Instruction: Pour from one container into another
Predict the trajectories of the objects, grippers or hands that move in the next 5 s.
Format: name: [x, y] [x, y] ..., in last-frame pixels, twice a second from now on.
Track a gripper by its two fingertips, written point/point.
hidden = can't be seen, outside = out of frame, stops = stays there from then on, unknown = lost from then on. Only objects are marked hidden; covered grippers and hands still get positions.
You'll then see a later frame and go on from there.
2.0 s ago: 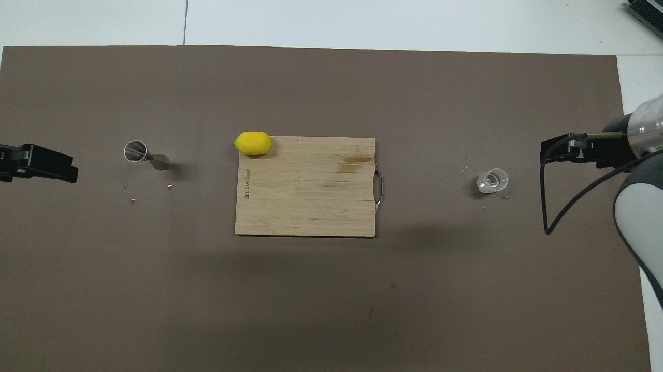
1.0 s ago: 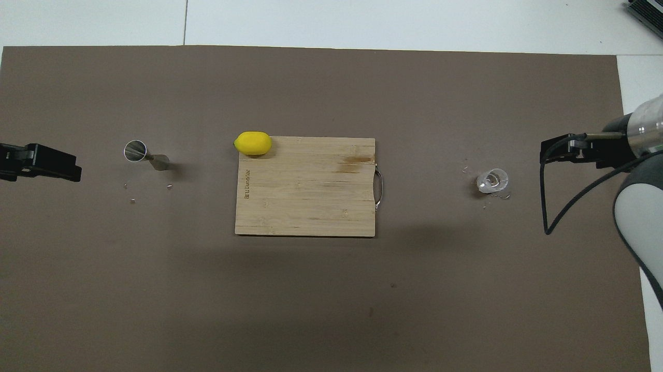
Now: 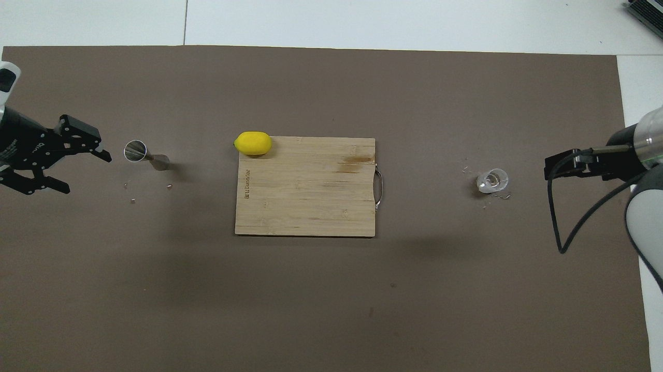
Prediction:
metal jigger: [146, 156] [146, 156] [146, 156] [146, 156] [146, 156] [146, 156] [146, 156] [146, 156] [146, 156] [150, 158] [202, 152]
robot's left gripper: [108, 160]/[67, 187] [94, 152]/[78, 195] [98, 146]/[100, 188] [99, 135]/[111, 171] [122, 140]/[133, 177] [127, 140]/[138, 175] [132, 141]/[143, 172] [133, 139]/[144, 169] [133, 139]/[143, 165] [145, 144]/[151, 164] [193, 137]/[196, 159]
robot's right gripper: [603, 175]/[549, 175] [599, 174]/[545, 174] [599, 171]/[545, 171] [601, 167]/[546, 165] [591, 158]/[539, 149] [580, 160]/[534, 143] [565, 166]/[528, 140] [555, 169]/[533, 134] [540, 167]/[529, 130] [530, 181]/[523, 145] [518, 188]/[511, 152]

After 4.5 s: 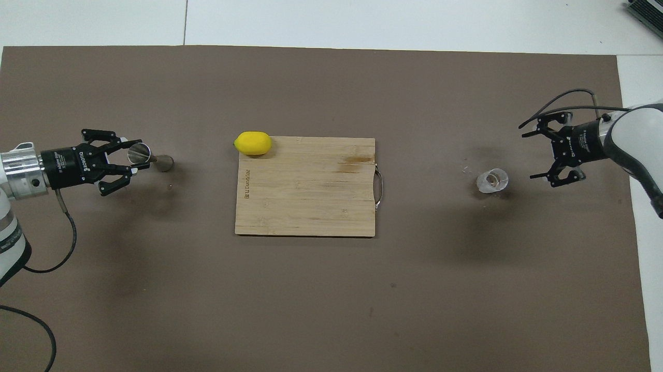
metal jigger: [149, 158] [202, 152] [254, 146] [304, 151] [337, 158] [343, 165] stops
small clear glass: [492, 182] [492, 182] [492, 182] [492, 182] [492, 182] [492, 182] [492, 181] [492, 179] [482, 164] [467, 154] [415, 145]
robot's left gripper: [145, 144]/[151, 164] [193, 137]/[195, 159] [266, 126]/[271, 149] [316, 134]/[325, 154] [336, 146]/[347, 165] [341, 151]/[352, 170] [338, 147]/[354, 179] [352, 149]/[366, 190] [296, 153]/[291, 197] [227, 143]/[208, 183] [174, 132]/[138, 158]
robot's right gripper: [530, 181]/[523, 145] [518, 188]/[511, 152] [504, 195]/[500, 159] [495, 197]/[494, 163] [492, 198]/[492, 164] [489, 196]/[490, 164] [486, 192]/[486, 170] [487, 187]/[488, 168] [476, 175]/[477, 154] [448, 162]/[447, 140] [411, 161]/[410, 139]

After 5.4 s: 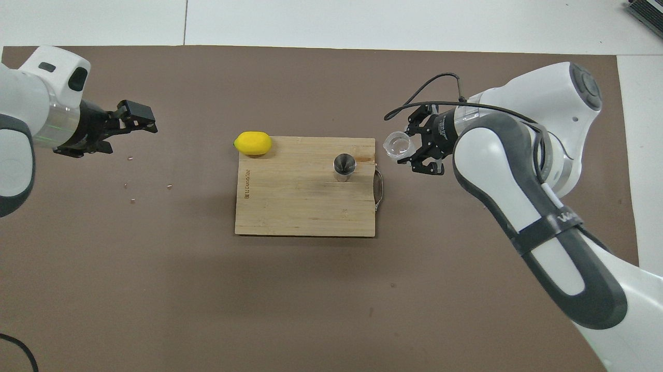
small clear glass: [398, 146] [377, 151] [364, 151] [364, 155] [364, 159] [362, 160] [361, 160] [363, 156] [371, 148] [391, 146] [428, 157]
robot's left gripper: [125, 129]/[81, 142] [85, 161]/[28, 162] [74, 174]/[14, 175] [76, 179]/[16, 180] [90, 179]/[32, 178] stops
robot's right gripper: [390, 164]/[388, 143] [376, 163]/[374, 142] [372, 164]/[367, 143] [378, 167]/[371, 147] [379, 166]/[371, 146] [379, 166]/[370, 147] [378, 167]/[370, 147] [376, 167]/[370, 146] [382, 160]/[377, 139] [406, 156]/[402, 135] [441, 169]/[437, 149]

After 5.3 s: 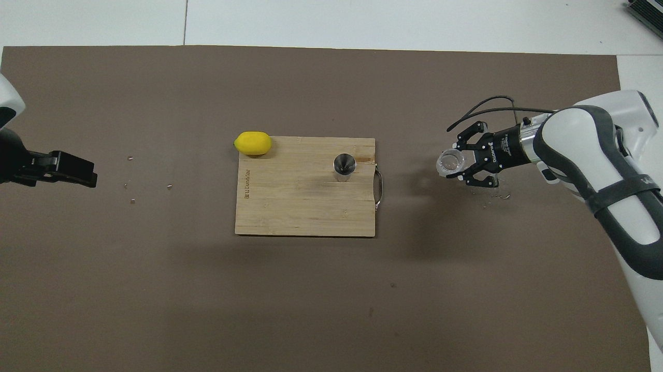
small clear glass: [451, 163] [457, 179] [459, 184] stops
robot's right gripper: [450, 181]/[447, 161] [456, 192]/[452, 173] [460, 197]/[457, 179] [456, 199]/[452, 181] [466, 204]/[459, 169] [504, 203]/[487, 170] [500, 202]/[470, 179] [498, 189]/[461, 172] [544, 168]/[498, 154] [593, 151]/[539, 140] [599, 177]/[544, 167]

